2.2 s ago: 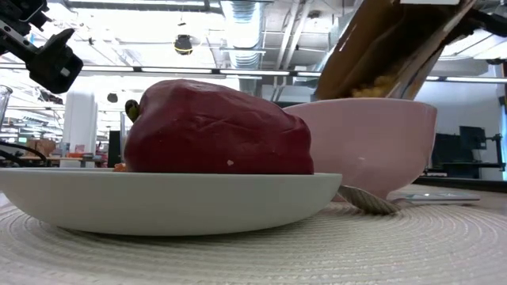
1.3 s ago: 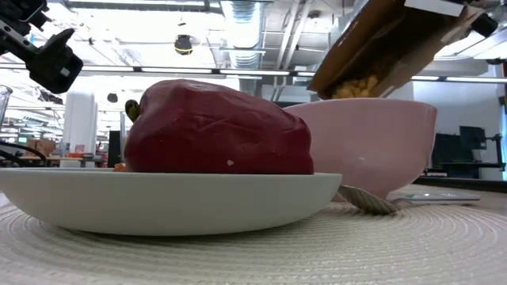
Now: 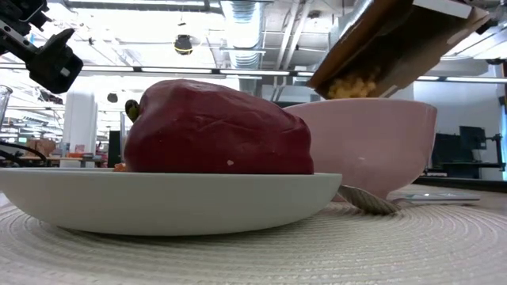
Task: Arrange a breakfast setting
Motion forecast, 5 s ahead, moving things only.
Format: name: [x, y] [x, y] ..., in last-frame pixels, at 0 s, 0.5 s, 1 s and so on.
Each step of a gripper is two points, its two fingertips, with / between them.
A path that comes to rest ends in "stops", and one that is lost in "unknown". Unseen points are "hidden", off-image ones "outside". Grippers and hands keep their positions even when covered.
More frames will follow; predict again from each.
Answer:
Panda Puffs cereal box: [413, 19] [405, 29] [400, 43] [400, 43] [397, 29] [396, 25] [401, 41] [405, 70] [405, 96] [400, 117] [395, 118]
robot's right gripper: [400, 45]/[382, 30] [404, 54]/[385, 40] [425, 65]/[403, 54] [439, 60]/[419, 53] [416, 42]/[411, 37] [398, 27]/[412, 26] [399, 58]/[415, 57] [402, 93]/[419, 93] [404, 117]/[421, 116] [395, 132]/[415, 132] [386, 126]/[416, 130]

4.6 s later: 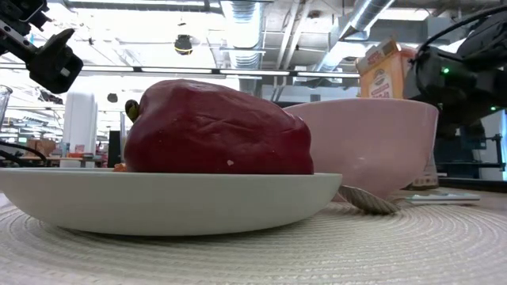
robot's right gripper: [392, 133]/[414, 133] [384, 124]/[416, 129] [384, 105]/[413, 114] [390, 94]/[412, 109] [386, 43]/[399, 77] outside outside outside outside/[409, 33] [422, 44]/[400, 76] [421, 49]/[399, 79]

